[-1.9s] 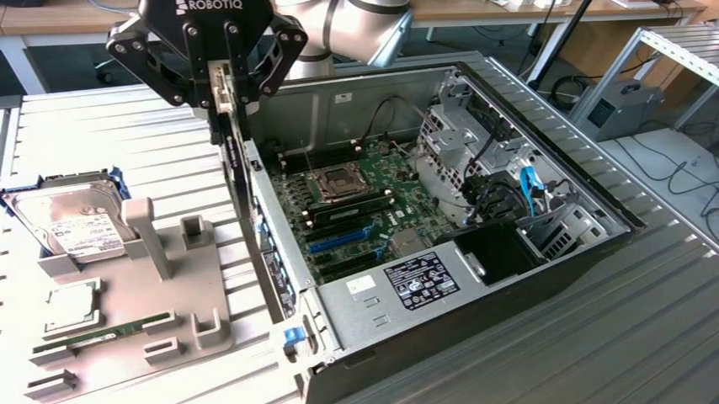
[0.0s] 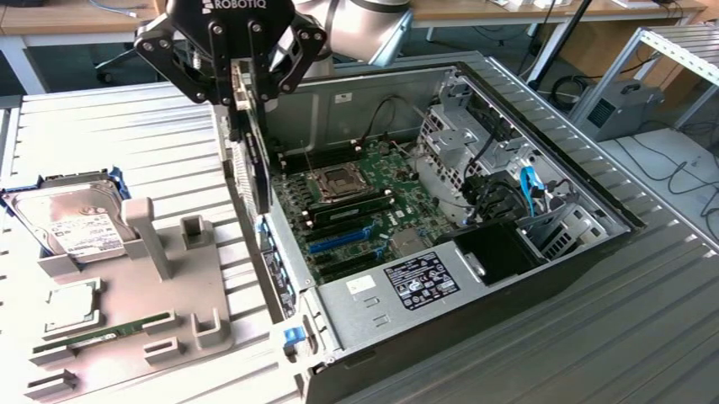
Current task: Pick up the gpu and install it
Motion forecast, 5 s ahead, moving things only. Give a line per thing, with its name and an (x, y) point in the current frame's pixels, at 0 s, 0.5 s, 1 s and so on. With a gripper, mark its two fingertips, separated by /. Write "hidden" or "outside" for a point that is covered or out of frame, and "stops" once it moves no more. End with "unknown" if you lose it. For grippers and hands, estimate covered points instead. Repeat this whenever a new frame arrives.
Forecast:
graphics card: (252, 147) (258, 146) (265, 145) (271, 144) (277, 144) (283, 144) (289, 144) (294, 144) (299, 144) (304, 144) (309, 144)
gripper: (260, 133)/(241, 136) (266, 132)/(248, 135) (271, 131)/(253, 134) (276, 131)/(258, 133) (281, 130)/(263, 132) (287, 129)/(269, 131) (291, 128)/(274, 131) (295, 128)/(278, 130) (299, 127)/(282, 129) (307, 126)/(291, 129) (313, 126)/(296, 129)

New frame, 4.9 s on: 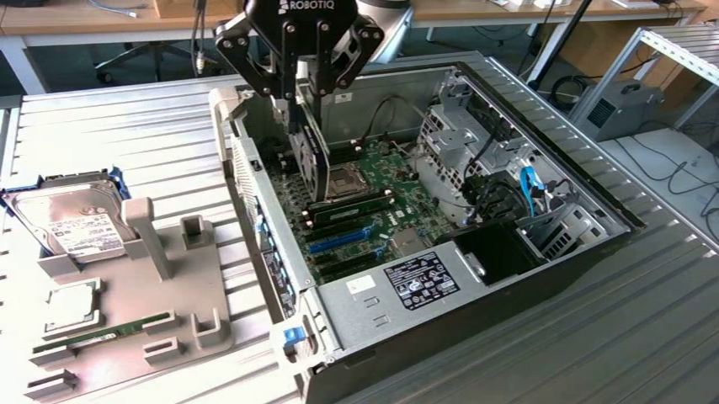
graphics card: (309, 144) (311, 146) (313, 149) (315, 151) (315, 154) (316, 156) (317, 159) (318, 161) stops
gripper: (312, 126)/(295, 128) (314, 128)/(298, 131) (316, 131)/(300, 133) (317, 133)/(301, 136) (318, 136)/(302, 138) (318, 138)/(303, 141) (319, 141)/(303, 143) (320, 143)/(304, 146) stops

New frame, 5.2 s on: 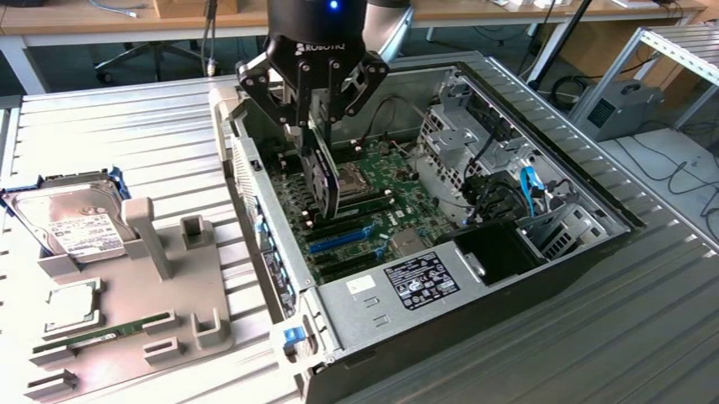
graphics card: (321, 164) (322, 163) (324, 163) (325, 163) (327, 162) (330, 161) (333, 160) (338, 160) (342, 160) (345, 160) (349, 160)
gripper: (323, 148)/(308, 150) (323, 148)/(308, 150) (323, 147)/(309, 149) (325, 146)/(311, 149) (327, 146)/(313, 148) (330, 145)/(316, 148) (333, 145)/(319, 147) (336, 145)/(322, 147) (341, 145)/(327, 147) (344, 145)/(330, 147) (347, 145)/(334, 147)

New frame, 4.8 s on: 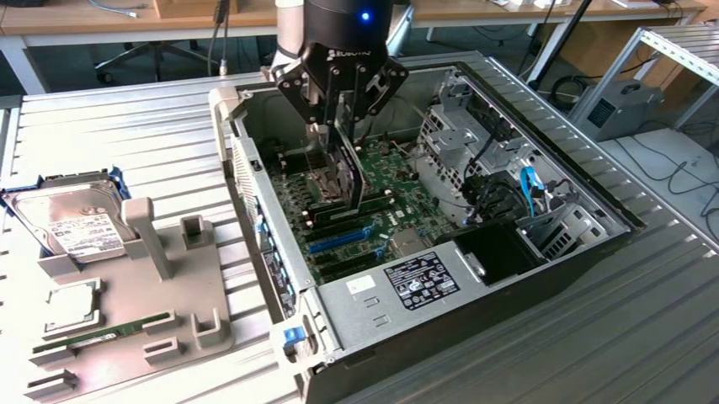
graphics card: (347, 160) (351, 160) (354, 160) (359, 160) (362, 160) (366, 160) (370, 159) (374, 159) (378, 159) (383, 159) (387, 158)
gripper: (346, 145)/(332, 147) (349, 145)/(336, 147) (353, 145)/(340, 147) (357, 145)/(344, 148) (361, 146)/(348, 148) (364, 146)/(351, 148) (368, 146)/(355, 148) (371, 146)/(359, 148) (376, 145)/(364, 148) (381, 145)/(369, 147) (385, 144)/(373, 146)

